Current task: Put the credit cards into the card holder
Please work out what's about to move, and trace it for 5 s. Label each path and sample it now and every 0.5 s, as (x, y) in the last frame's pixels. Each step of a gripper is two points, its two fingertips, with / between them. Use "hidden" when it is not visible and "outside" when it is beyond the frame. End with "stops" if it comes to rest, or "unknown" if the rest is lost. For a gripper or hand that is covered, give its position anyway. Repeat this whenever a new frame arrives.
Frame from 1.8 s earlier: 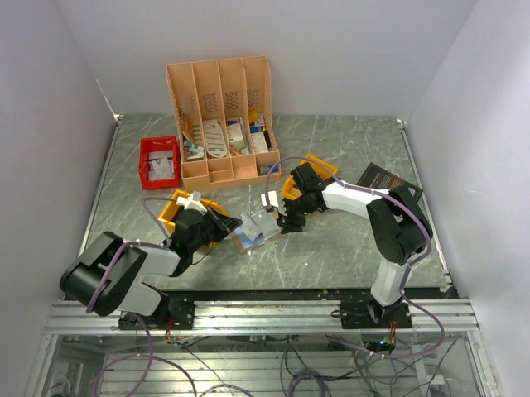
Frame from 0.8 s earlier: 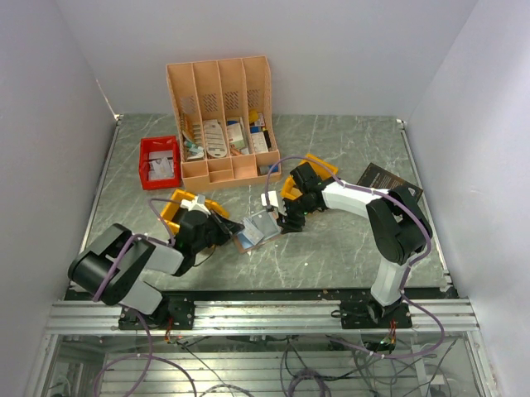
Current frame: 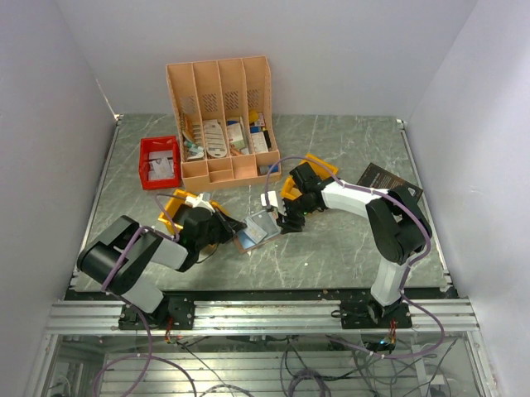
robot's left gripper: (245, 225)/(245, 225) (248, 226)/(248, 226) (250, 226)/(250, 226) (251, 225)/(251, 225) (253, 224)/(253, 224) stops
robot's right gripper: (281, 233)/(279, 222) (280, 233)/(279, 223) (280, 233)/(279, 223) (280, 233)/(278, 223) (280, 233)/(278, 224) (280, 233)/(278, 221) (269, 227)/(268, 225) (251, 242)/(251, 241) (252, 237)/(252, 236) (256, 232)/(255, 231) (260, 228)/(260, 227)

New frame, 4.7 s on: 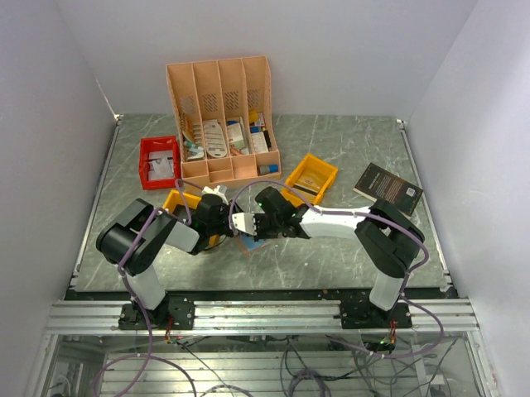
brown card holder with clear sleeves: (258, 233) (260, 231) (262, 229) (263, 228) (263, 228) (263, 228) (263, 228) (263, 229) (263, 229) (265, 227) (267, 226)
robot's left gripper: (253, 226)/(258, 223) (249, 226)/(255, 222) (219, 202)/(235, 199) (226, 229)/(236, 225) (237, 255)/(244, 252) (239, 251)/(251, 244) (241, 245)/(251, 236) (243, 242)/(252, 233) (242, 239)/(252, 232) (246, 231)/(257, 225) (254, 226)/(266, 222)
robot's right gripper: (257, 230)/(257, 229) (263, 226)/(263, 225) (266, 216)/(267, 206) (274, 219)/(276, 214) (275, 215)/(277, 212) (275, 215)/(276, 213) (275, 216)/(276, 214) (274, 218)/(275, 216) (274, 218)/(275, 216) (274, 220)/(275, 218) (272, 224)/(273, 222)

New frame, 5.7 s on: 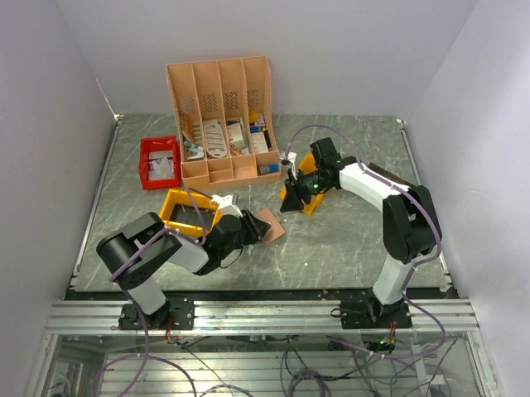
robot's right gripper: (281, 210)/(283, 204) (281, 214)/(284, 209) (279, 212)/(281, 208) (278, 209)/(278, 208) (277, 209)/(277, 209) (277, 209)/(277, 208) (278, 211)/(278, 210) (278, 213)/(278, 212) (275, 221)/(275, 220) (275, 227)/(275, 226) (281, 215)/(282, 204)

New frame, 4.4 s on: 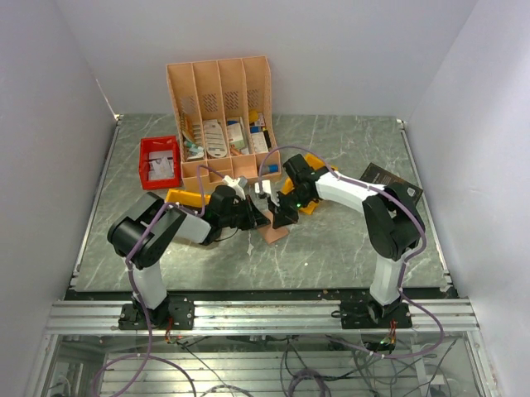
robot's right gripper: (274, 227)/(274, 226) (282, 216)/(282, 207) (280, 218)/(282, 206) (279, 218)/(280, 214) (279, 216)/(279, 215) (278, 221)/(278, 220) (276, 222)/(276, 221) (274, 222)/(274, 222) (273, 225)/(273, 224) stops

